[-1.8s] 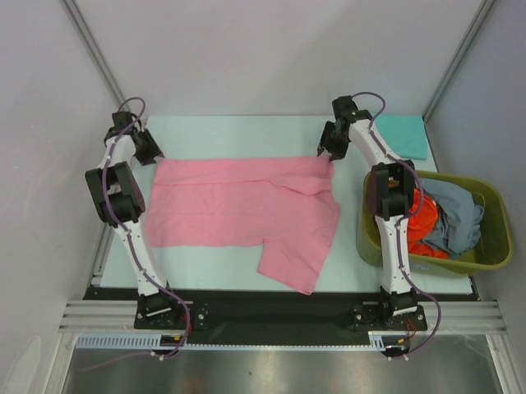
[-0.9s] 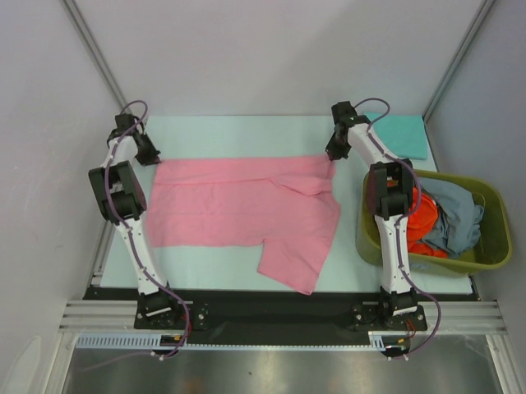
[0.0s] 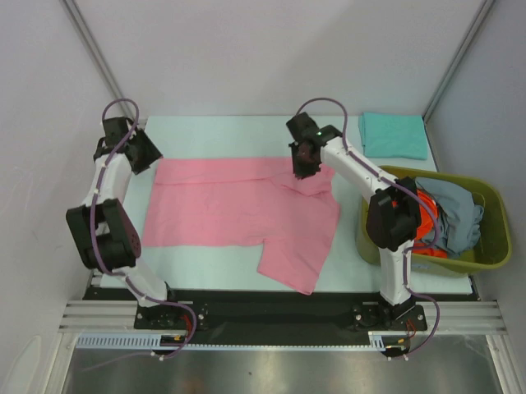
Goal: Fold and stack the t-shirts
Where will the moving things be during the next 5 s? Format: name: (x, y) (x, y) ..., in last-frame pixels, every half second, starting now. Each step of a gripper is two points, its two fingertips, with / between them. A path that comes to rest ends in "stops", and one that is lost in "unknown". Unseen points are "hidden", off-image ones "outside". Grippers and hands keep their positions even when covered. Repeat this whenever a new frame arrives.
robot's left gripper: (151, 165)/(162, 156) (206, 201)/(217, 196) (207, 197)/(219, 194) (208, 198)/(220, 195) stops
robot's right gripper: (301, 177)/(303, 177) (296, 191)/(302, 191) (295, 167)/(304, 168) (294, 177)/(294, 177) (298, 181)/(300, 181) (294, 187)/(294, 187) (294, 186)/(298, 186) (293, 183)/(295, 183) (290, 190)/(290, 190) (286, 198)/(286, 198) (286, 196)/(293, 199)

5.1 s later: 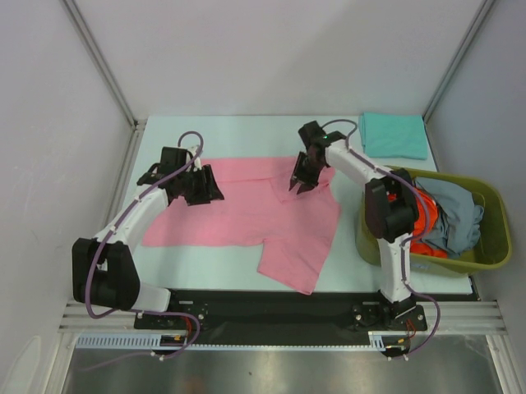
robot's left gripper: (211, 201)/(223, 197) (213, 200)/(225, 197) (221, 199)/(232, 197) (233, 199)/(244, 199) (266, 201)/(275, 203) (281, 187)/(288, 189) (279, 194)/(287, 196) (283, 198)/(285, 199) (282, 200)/(282, 200) (278, 199)/(279, 199) (276, 200)/(277, 201)
robot's right gripper: (292, 189)/(299, 192) (327, 179)/(330, 181) (326, 182)/(331, 185) (329, 186)/(329, 186) (328, 194)/(328, 194) (331, 192)/(331, 192) (330, 191)/(330, 191) (330, 191)/(330, 191) (331, 194)/(331, 194) (330, 197)/(330, 197) (328, 207)/(328, 207)

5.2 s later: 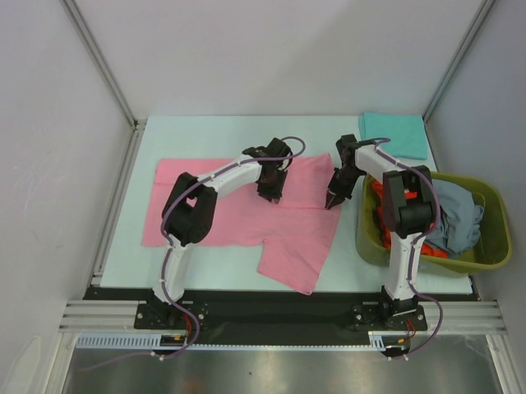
robot's left gripper: (272, 200)/(277, 201) (243, 175)/(259, 176) (158, 231)/(172, 219) (138, 250)/(145, 238) (139, 246)/(143, 239) (140, 248)/(143, 244) (143, 243)/(143, 243) (142, 238)/(142, 238) (141, 235)/(141, 235) stops
robot's right gripper: (327, 207)/(329, 208) (320, 198)/(332, 199) (297, 266)/(308, 263) (294, 263)/(306, 260) (304, 253)/(315, 252) (306, 269)/(317, 266) (306, 288)/(317, 290) (305, 284)/(313, 288) (315, 276)/(323, 280) (322, 258)/(327, 260) (316, 258)/(321, 259)

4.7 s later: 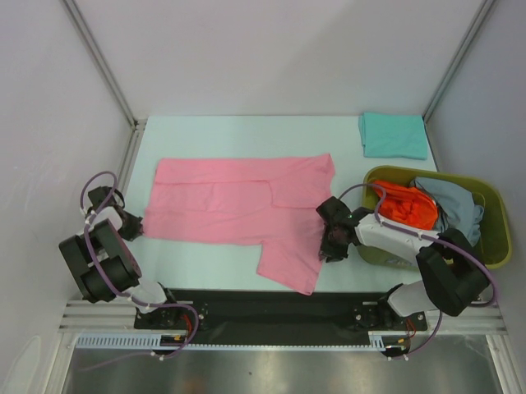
pink t-shirt: (250, 209) (250, 209) (249, 207) (249, 205) (248, 195) (247, 188) stops
robot's left gripper: (141, 233)/(141, 233) (140, 232)/(140, 232) (141, 236)/(141, 236) (142, 247)/(142, 247) (134, 219)/(134, 219) (144, 195)/(144, 195) (147, 191)/(147, 191) (149, 190)/(149, 190) (148, 190)/(151, 187) (136, 181)/(146, 172) (182, 192)/(183, 191)
robot's right gripper: (321, 258)/(326, 260) (318, 258)/(318, 258) (330, 241)/(330, 241) (333, 218)/(333, 218) (332, 196)/(332, 196) (333, 182)/(333, 182) (330, 181)/(330, 181) (329, 180)/(329, 180) (329, 178)/(329, 178) (331, 166)/(339, 168) (272, 188)/(275, 188)

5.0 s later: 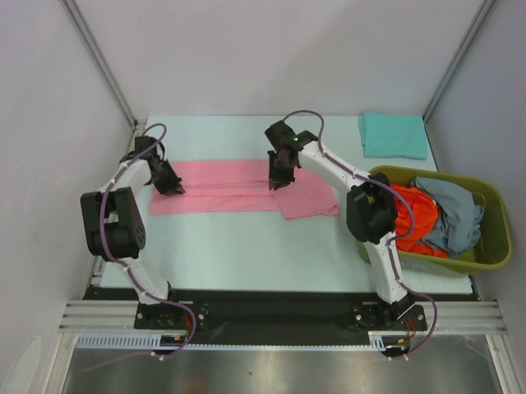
robot's left gripper: (182, 192)/(183, 191) (183, 198)/(184, 198) (182, 198)/(183, 198) (182, 198)/(185, 195) (188, 186)/(194, 182) (179, 186)/(185, 182) (177, 193)/(180, 191) (176, 201)/(179, 199) stops
robot's right gripper: (272, 188)/(275, 188) (266, 197)/(269, 198) (270, 187)/(273, 188) (286, 175)/(294, 176) (320, 185)/(330, 187) (293, 195)/(304, 196) (260, 196)/(267, 197) (262, 192)/(269, 193) (263, 175)/(270, 175) (248, 193)/(258, 193) (256, 193)/(265, 193)

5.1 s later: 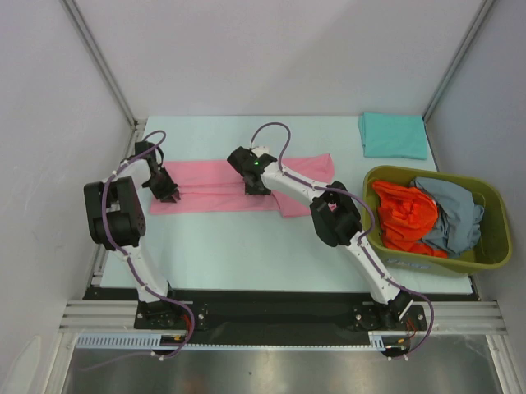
robot's left gripper: (176, 201)/(179, 199) (176, 201)/(179, 199) (178, 198)/(181, 196) (179, 187)/(181, 185) (178, 187)/(181, 185) (177, 188)/(182, 184) (181, 191)/(185, 188) (187, 189)/(196, 185) (189, 191)/(199, 187) (189, 190)/(201, 186) (199, 188)/(217, 186)
robot's right gripper: (256, 192)/(265, 193) (261, 169)/(270, 169) (255, 179)/(264, 178) (255, 190)/(262, 190) (259, 174)/(266, 174) (266, 165)/(274, 165) (297, 177)/(304, 178) (294, 180)/(310, 189) (303, 181)/(318, 193) (304, 179)/(319, 190) (305, 151)/(325, 157)

